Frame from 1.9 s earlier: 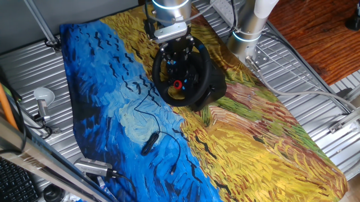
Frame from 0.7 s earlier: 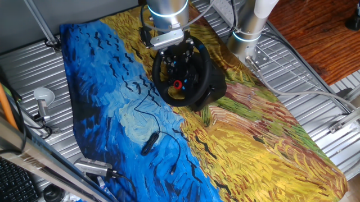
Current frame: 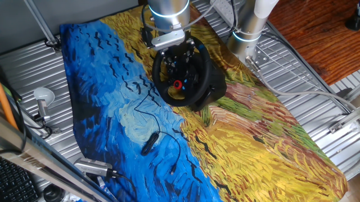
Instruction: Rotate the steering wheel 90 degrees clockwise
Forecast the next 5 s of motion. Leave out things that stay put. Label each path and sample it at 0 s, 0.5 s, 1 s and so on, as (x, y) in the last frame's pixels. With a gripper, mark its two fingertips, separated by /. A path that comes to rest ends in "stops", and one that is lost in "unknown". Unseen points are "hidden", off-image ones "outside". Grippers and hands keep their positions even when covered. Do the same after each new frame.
gripper: (185, 60)/(175, 63) (185, 60)/(175, 63) (185, 60)/(175, 63) (184, 61)/(174, 63) (171, 66)/(161, 69) (163, 71)/(153, 74) (159, 74)/(150, 77) (157, 74)/(148, 77) (156, 76)/(147, 79) (158, 76)/(146, 81) (161, 74)/(149, 80)

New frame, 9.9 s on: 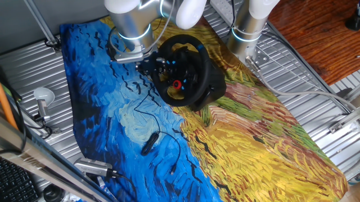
gripper: (158, 75)/(151, 77) (158, 75)/(151, 76) (158, 75)/(151, 76) (158, 74)/(152, 75) (158, 74)/(152, 75) (158, 73)/(152, 74) (158, 73)/(152, 73) (158, 72)/(152, 72) (158, 71)/(152, 71) stops

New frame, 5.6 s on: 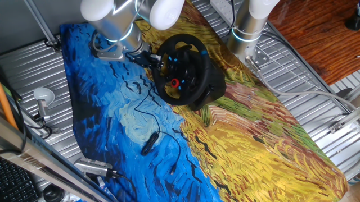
gripper: (158, 68)/(152, 68) (158, 68)/(153, 67) (158, 67)/(153, 67) (158, 67)/(153, 66) (158, 66)/(153, 65) (159, 66)/(153, 65) (159, 65)/(153, 64) (159, 64)/(154, 63) stops

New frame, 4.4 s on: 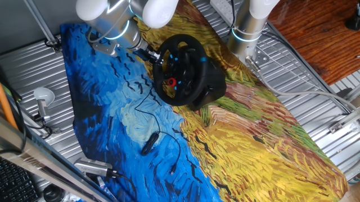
gripper: (159, 63)/(154, 61) (159, 63)/(154, 61) (159, 63)/(154, 61) (159, 62)/(154, 60) (159, 62)/(154, 59) (159, 60)/(154, 58) (159, 59)/(155, 57) (160, 58)/(155, 56) stops

